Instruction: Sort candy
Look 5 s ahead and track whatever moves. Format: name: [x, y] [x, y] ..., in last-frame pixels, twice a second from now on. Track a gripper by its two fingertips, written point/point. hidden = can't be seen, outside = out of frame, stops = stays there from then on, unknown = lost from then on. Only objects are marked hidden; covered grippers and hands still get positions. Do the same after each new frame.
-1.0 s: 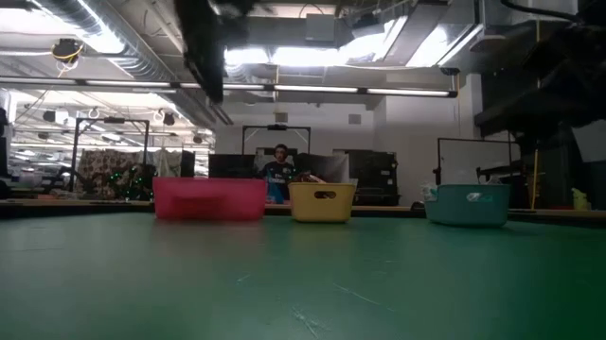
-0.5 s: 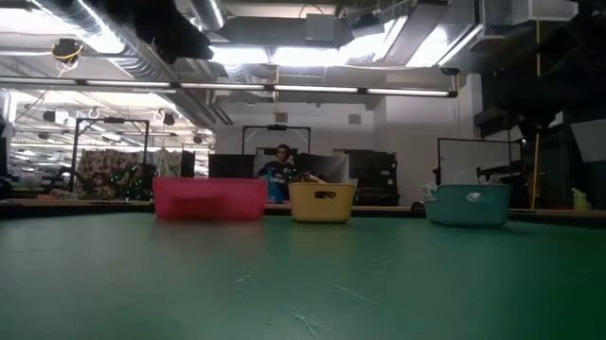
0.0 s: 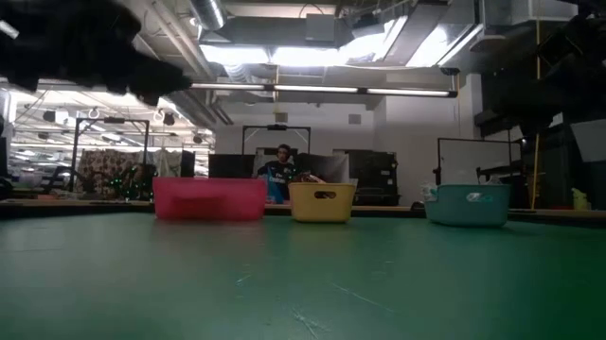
robot's left gripper: [193, 76]/[183, 66] [180, 106]/[168, 99] [181, 108]/[170, 101] [173, 80]/[160, 70] [160, 39]/[145, 27] [144, 7]/outside [145, 9]/outside [146, 15]/[131, 1] [154, 76]/[138, 66] stops

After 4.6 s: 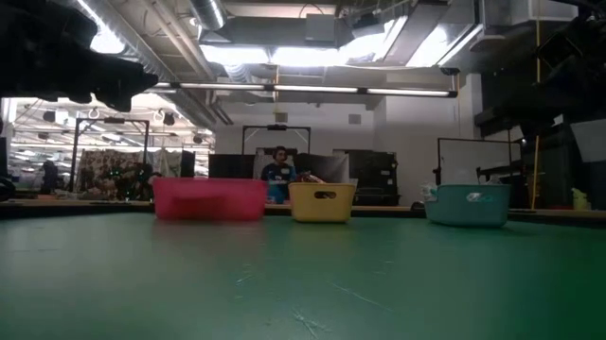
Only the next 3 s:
robot's right gripper: [504, 104]/[496, 111] [504, 104]/[496, 111] [524, 96]/[512, 104] stops

